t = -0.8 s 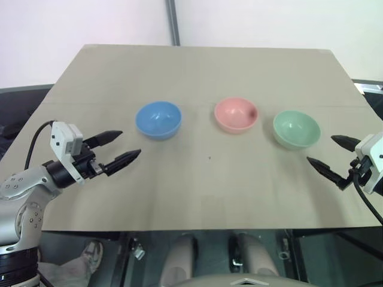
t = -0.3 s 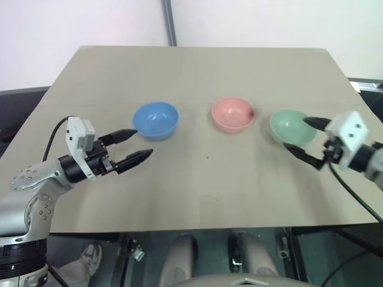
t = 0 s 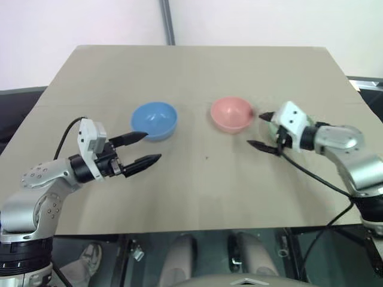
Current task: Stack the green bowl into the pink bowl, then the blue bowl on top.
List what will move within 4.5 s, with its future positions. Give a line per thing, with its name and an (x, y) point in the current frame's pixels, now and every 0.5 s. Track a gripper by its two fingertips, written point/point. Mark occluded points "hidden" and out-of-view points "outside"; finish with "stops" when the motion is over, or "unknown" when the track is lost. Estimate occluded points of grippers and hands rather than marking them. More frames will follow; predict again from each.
pink bowl: (232, 115) (232, 115) (221, 124) (216, 133) (211, 141) (210, 145) stops
green bowl: (293, 128) (293, 128) (293, 128) (291, 127) (290, 127) (276, 129) (241, 136) (212, 142) stops
blue bowl: (154, 121) (154, 121) (154, 121) (153, 121) (152, 121) (152, 121) (153, 121) (154, 121) (160, 106) (167, 91)
left gripper: (148, 134)/(162, 155) (148, 146)/(161, 170) (148, 147)/(161, 171) (149, 145)/(162, 169) (151, 143)/(163, 167) (148, 140)/(162, 163) (138, 135)/(156, 156) (129, 129)/(149, 149) (148, 121)/(160, 135) (167, 114)/(171, 120)
right gripper: (259, 116)/(247, 141) (229, 118)/(225, 135) (218, 142)/(216, 148) (247, 135)/(240, 147) (277, 127)/(264, 146) (273, 128)/(262, 146) (236, 125)/(228, 149) (215, 114)/(208, 142) (238, 120)/(228, 147) (262, 125)/(248, 151)

